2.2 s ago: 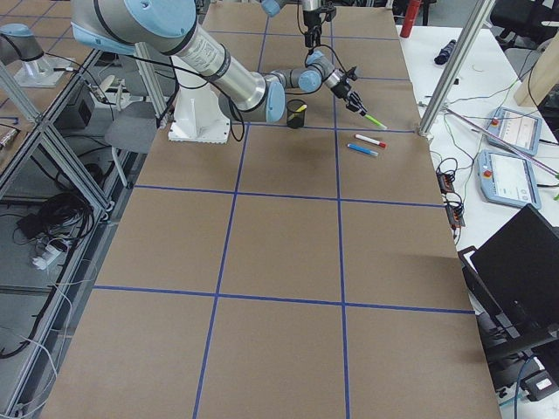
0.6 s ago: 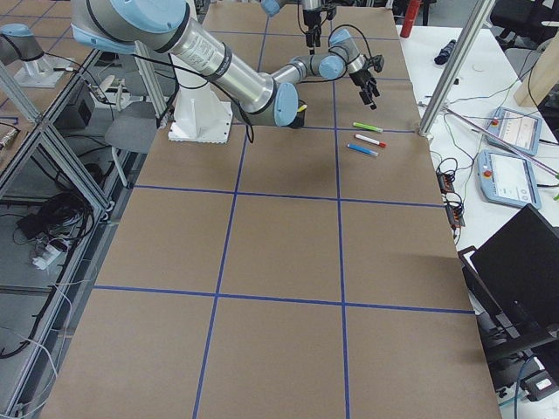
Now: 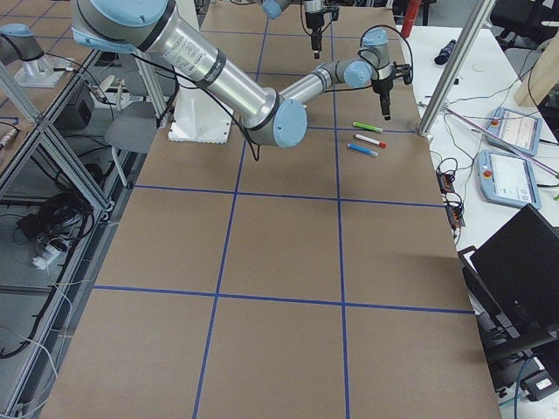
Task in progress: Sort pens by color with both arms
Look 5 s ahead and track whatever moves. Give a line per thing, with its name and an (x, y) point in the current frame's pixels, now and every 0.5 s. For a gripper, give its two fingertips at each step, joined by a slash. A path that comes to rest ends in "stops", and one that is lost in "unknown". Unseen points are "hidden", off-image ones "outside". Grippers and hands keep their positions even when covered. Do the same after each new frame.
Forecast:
yellow marker: hidden hidden (297, 113) (297, 113) (297, 113) (297, 113) (297, 113) (297, 113) (297, 113) (298, 111) (304, 102)
robot's left gripper: (319, 52)/(317, 59) (316, 62)/(316, 70) (310, 75)/(307, 85) (309, 88)/(304, 96) (310, 99)/(305, 106) (307, 103)/(302, 109) (305, 105)/(301, 110) (305, 106)/(302, 110) (305, 107)/(302, 110) (305, 107)/(303, 108) (305, 97)/(304, 99)
robot's right gripper: (387, 106)/(387, 120) (391, 116)/(395, 134) (391, 131)/(398, 151) (390, 134)/(397, 154) (390, 136)/(398, 156) stops

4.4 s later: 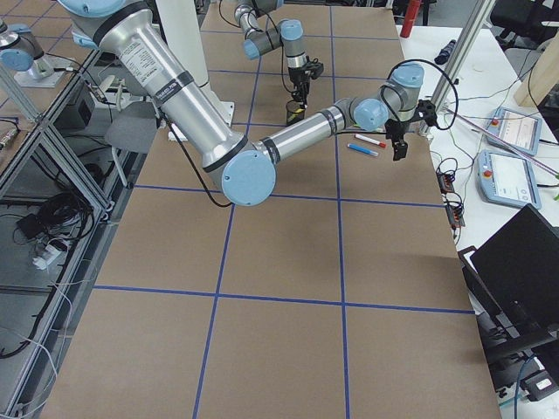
yellow marker: (297, 113) (303, 103) (308, 94) (314, 85) (336, 83) (358, 83) (369, 83) hidden hidden hidden hidden
robot's left gripper: (305, 107)/(303, 109) (305, 100)/(303, 102) (309, 85)/(307, 87) (323, 73)/(321, 74) (340, 68)/(339, 68) (363, 69)/(363, 70) (384, 72)/(384, 73) (399, 78)/(399, 79) (398, 86)/(398, 88) (391, 95)/(391, 97) (389, 96)/(389, 98)

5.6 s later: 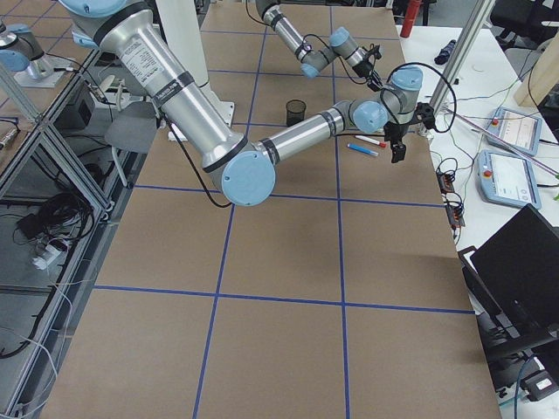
robot's left gripper: (385, 93)/(384, 95) (377, 85)/(374, 91) (374, 80)/(371, 88) (362, 69)/(360, 80) (354, 48)/(349, 59) (347, 24)/(341, 34) (336, 1)/(333, 9) outside/(321, 1) outside stops
robot's right gripper: (387, 142)/(394, 162) (387, 141)/(394, 161) (387, 141)/(394, 161) (391, 140)/(398, 161) (395, 149)/(403, 170) (393, 182)/(405, 205) (377, 232)/(389, 258) (356, 271)/(366, 304) (346, 281)/(352, 314) stops

